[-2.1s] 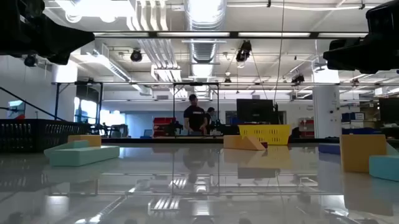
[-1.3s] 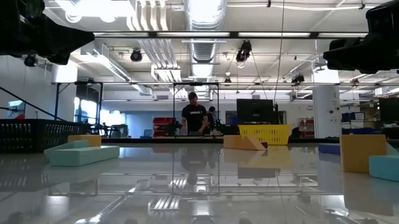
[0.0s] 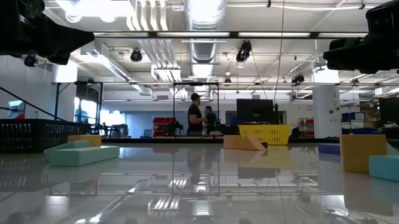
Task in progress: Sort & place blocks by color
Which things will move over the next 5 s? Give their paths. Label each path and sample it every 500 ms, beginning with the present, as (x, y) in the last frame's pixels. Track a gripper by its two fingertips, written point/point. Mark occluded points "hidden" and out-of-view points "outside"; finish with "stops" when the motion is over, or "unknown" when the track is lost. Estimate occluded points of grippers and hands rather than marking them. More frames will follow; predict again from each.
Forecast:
robot's left gripper: (95, 43)/(95, 43) (95, 36)/(95, 35) (90, 8)/(90, 8) outside (110, 1)/(110, 1) outside (149, 19)/(149, 19) (68, 80)/(68, 80) (89, 80)/(93, 78) (91, 102)/(109, 98) (84, 124)/(98, 127)
robot's right gripper: (327, 71)/(327, 71) (326, 70)/(326, 70) (324, 57)/(324, 57) (318, 25)/(318, 25) (320, 13)/(320, 13) (321, 2)/(321, 2) (322, 0)/(322, 0) outside stops

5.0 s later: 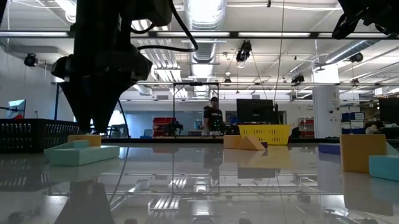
orange rectangular block: (84, 142) (82, 142) (80, 142) (73, 116) (64, 94) (56, 104) (55, 111) hidden hidden hidden hidden
robot's left gripper: (84, 124)/(98, 127) (74, 132)/(86, 138) (75, 134)/(84, 138) (85, 115)/(90, 116) (71, 78)/(62, 79) (53, 99)/(43, 101) (59, 102)/(50, 105) (61, 103)/(49, 108) (125, 76)/(124, 77) (166, 56)/(165, 58) (162, 56)/(162, 59)
robot's right gripper: outside outside outside outside outside outside outside outside (319, 1)/(319, 1) (298, 16)/(298, 16) (275, 30)/(275, 30)

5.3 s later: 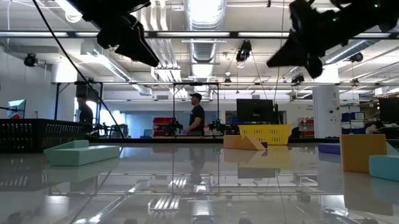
flat purple block: (335, 149) (335, 149) (335, 149) (334, 149) (332, 149) (327, 149) (321, 145) (298, 121) (272, 100) (262, 108) (264, 129)
robot's right gripper: (268, 66)/(268, 66) (310, 104)/(310, 104) (322, 113)/(323, 113) (330, 139)/(340, 135) (320, 153)/(330, 148) (314, 146)/(324, 142) (312, 155)/(319, 153) (298, 136)/(301, 135) (263, 104)/(263, 104) (257, 108)/(257, 107) (258, 124)/(258, 124)

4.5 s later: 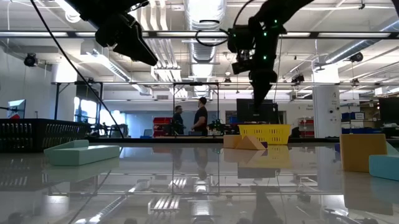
flat purple block: (262, 108) (264, 129) hidden hidden hidden hidden hidden hidden hidden hidden hidden
orange triangular block: (250, 144) (250, 144) (250, 144) (250, 144) (250, 144) (250, 144) (250, 144) (250, 144) (250, 144) (246, 116) (227, 27)
robot's left gripper: (153, 60)/(153, 63) (154, 60)/(153, 62) (154, 60)/(153, 62) (154, 61)/(153, 63) (156, 60)/(155, 62) (156, 60)/(155, 62) (156, 60)/(155, 62) (156, 60)/(155, 62) (156, 60)/(155, 62) (161, 55)/(160, 55) (179, 22)/(180, 14)
robot's right gripper: (257, 108)/(257, 107) (258, 124)/(258, 124) (259, 134)/(260, 133) (261, 113)/(264, 113) (248, 97)/(253, 99) (247, 119)/(256, 118) (246, 140)/(257, 135) (241, 143)/(251, 140) (243, 142)/(249, 140) (241, 111)/(245, 111) (223, 22)/(225, 28)

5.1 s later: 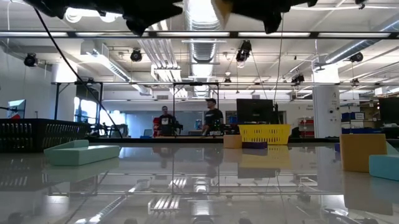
orange triangular block: (223, 9) hidden (219, 1) hidden (207, 18) (148, 84) hidden hidden hidden hidden hidden
robot's left gripper: (179, 11)/(180, 1) outside outside outside (224, 16)/(227, 5) (112, 92)/(118, 92) (47, 98)/(55, 101) (42, 107)/(52, 114) (55, 101)/(65, 107) (118, 82)/(127, 82) (120, 84)/(128, 74)
robot's right gripper: outside/(224, 7) outside outside outside outside (251, 4)/(254, 14) (254, 5)/(256, 16) (254, 5)/(256, 15) (253, 5)/(256, 16) (255, 16)/(258, 26) (256, 19)/(259, 30)

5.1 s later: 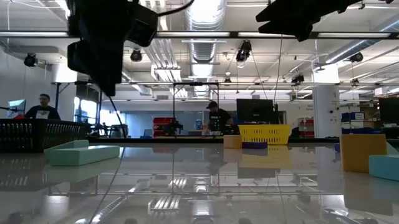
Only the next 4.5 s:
mint green block: (67, 149) (67, 149) (67, 149) (69, 150) (62, 134) (39, 94) (16, 55) hidden hidden hidden
robot's left gripper: (110, 91)/(115, 81) (47, 95)/(28, 84) (69, 124)/(39, 123) (87, 138)/(62, 143) (82, 140)/(65, 144) (79, 131)/(70, 132) (28, 55)/(10, 45) outside outside outside

